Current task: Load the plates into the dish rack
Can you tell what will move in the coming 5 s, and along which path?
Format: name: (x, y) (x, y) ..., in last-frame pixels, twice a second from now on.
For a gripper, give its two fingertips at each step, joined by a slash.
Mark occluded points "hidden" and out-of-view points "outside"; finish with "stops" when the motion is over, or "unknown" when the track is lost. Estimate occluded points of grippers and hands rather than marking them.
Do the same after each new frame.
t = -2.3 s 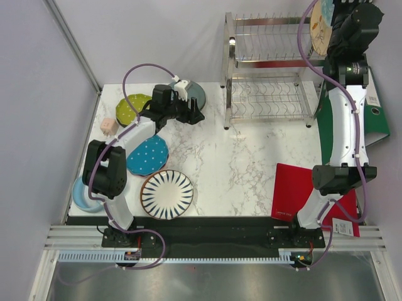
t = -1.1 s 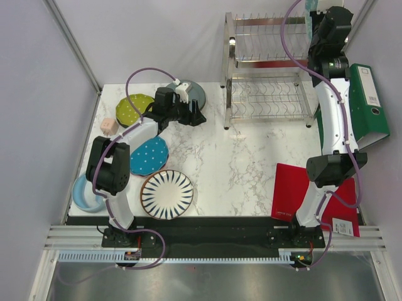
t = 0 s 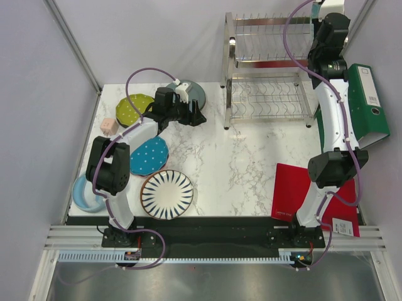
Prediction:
brown-rimmed petal pattern plate: (166, 194) (166, 194) (166, 194) (166, 194) (166, 194) (166, 194) (166, 194) (166, 195) (165, 198) (165, 202) (165, 203)
robot's left gripper: (196, 117)/(206, 120) (196, 117)/(206, 120) (192, 114)/(204, 117) (176, 111)/(190, 116) (155, 129)/(169, 131) (150, 133)/(164, 133) (150, 135)/(164, 135) (149, 137)/(163, 138) (149, 138)/(163, 139) (153, 138)/(165, 144) (164, 152)/(171, 160)
robot's right gripper: (335, 26)/(335, 26) (321, 26)/(337, 24) (329, 12)/(354, 10) (280, 67)/(298, 62) (213, 147)/(222, 143) (196, 161)/(203, 156) (192, 175)/(195, 171) (191, 185)/(193, 182) (187, 183)/(187, 183) (184, 173)/(184, 173) (179, 161)/(179, 161)

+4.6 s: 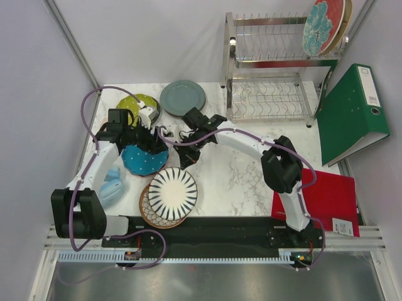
white plate with blue stripes: (173, 193) (168, 198) (166, 199) (166, 199) (171, 203) (174, 196) (175, 191) (174, 191) (173, 200) (172, 204) (172, 204)
brown-rimmed petal pattern plate: (165, 203) (165, 203) (165, 203) (165, 203) (171, 207) stops
robot's left gripper: (157, 141)/(168, 148) (163, 154)/(169, 162) (153, 154)/(159, 161) (153, 154)/(159, 161) (153, 155)/(159, 163) (157, 162)/(160, 171) (166, 165)/(167, 172) (173, 166)/(173, 174) (173, 168)/(173, 169) (167, 171)/(167, 176) (163, 171)/(164, 177)
robot's right gripper: (182, 168)/(182, 168) (179, 162)/(180, 159) (181, 174)/(183, 169) (182, 183)/(184, 179) (182, 181)/(182, 181) (177, 166)/(177, 166) (182, 165)/(182, 165) (175, 163)/(175, 163) (172, 161)/(172, 161) (189, 173)/(190, 166) (188, 184)/(189, 178)

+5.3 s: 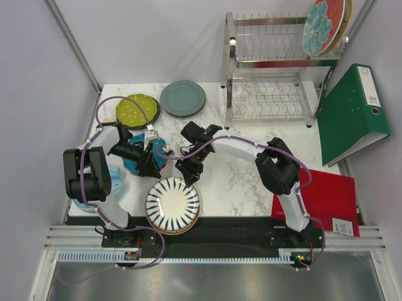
white plate with blue stripes: (172, 204) (175, 203) (177, 199) (173, 187) (173, 185) (173, 182) (176, 153) (180, 115) (183, 41) hidden hidden
brown-rimmed petal pattern plate: (173, 208) (177, 209) (181, 209) stops
robot's left gripper: (160, 170)/(161, 177) (158, 172)/(159, 179) (157, 171)/(159, 178) (165, 172)/(166, 179) (168, 174)/(168, 175) (168, 170)/(168, 171) (169, 168)/(169, 170) (152, 108)/(158, 123) (164, 106)/(171, 111) (181, 104)/(187, 111) (186, 109)/(191, 116)
robot's right gripper: (187, 186)/(188, 181) (185, 184)/(185, 183) (183, 175)/(183, 175) (179, 163)/(179, 163) (178, 162)/(178, 161) (181, 169)/(183, 163) (183, 171)/(183, 170) (195, 134)/(196, 134) (206, 37)/(208, 36) outside (312, 10)/(314, 10)

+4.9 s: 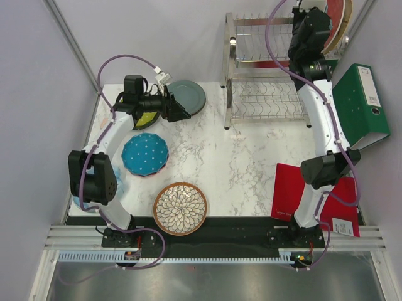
white plate with blue stripes: hidden (322, 8) (315, 15) (315, 16) (318, 17) (317, 22) (314, 26) stops
robot's left gripper: (185, 109)/(191, 116) (189, 111)/(194, 118) (190, 112)/(195, 119) (191, 114)/(196, 120) (192, 114)/(196, 120) (192, 115)/(196, 121) (192, 114)/(197, 119) (193, 114)/(198, 119) (193, 112)/(199, 120) (173, 117)/(184, 125) (151, 112)/(167, 117)
robot's right gripper: (311, 9)/(313, 9) (332, 11)/(334, 11) (322, 20)/(325, 20) (322, 20)/(325, 20) (332, 20)/(334, 19) (325, 28)/(327, 28) (318, 31)/(320, 31) (313, 29)/(318, 29) (304, 17)/(325, 13) (262, 76)/(277, 66) (204, 166)/(207, 161)

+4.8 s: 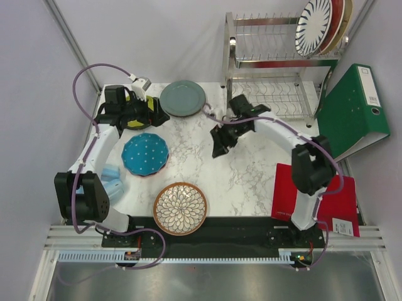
brown-rimmed petal pattern plate: (180, 209) (180, 209) (180, 209) (181, 202) (191, 147) (187, 145) (187, 146) (188, 144) (197, 97) (218, 30) (261, 17)
robot's left gripper: (154, 112)/(169, 117) (142, 113)/(160, 116) (132, 109)/(151, 111) (135, 119)/(153, 120) (159, 135)/(170, 140) (178, 138)/(182, 143) (178, 140)/(179, 141) (179, 137)/(180, 138) (146, 92)/(163, 101) (160, 99)/(176, 105) (170, 106)/(185, 113)
robot's right gripper: (213, 156)/(218, 149) (195, 179)/(195, 173) (193, 194)/(192, 190) (190, 185)/(190, 185) (205, 133)/(205, 133) (202, 129)/(202, 129) (200, 134)/(204, 129) (202, 131)/(202, 131) (218, 91)/(218, 91) (244, 6)/(244, 6) outside

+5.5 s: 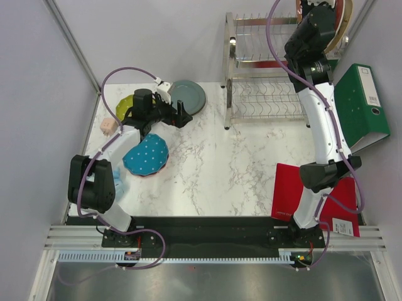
brown-rimmed petal pattern plate: (306, 2) (310, 8) (310, 16) (302, 24) stops
robot's left gripper: (178, 111)/(192, 117) (179, 109)/(193, 116) (179, 111)/(193, 118) (179, 111)/(193, 118) (179, 113)/(193, 120) (175, 112)/(190, 118) (158, 106)/(176, 111) (97, 95)/(122, 94) (92, 115)/(118, 112) (100, 118)/(124, 115) (104, 120)/(127, 118)
robot's right gripper: (334, 4)/(334, 4) (341, 17)/(341, 17) (334, 24)/(334, 24) (317, 27)/(317, 27) (309, 27)/(315, 27) (303, 19)/(318, 19) (258, 62)/(280, 53) (182, 126)/(188, 123) (151, 150)/(156, 148) (157, 140)/(162, 136) (159, 141)/(164, 137)

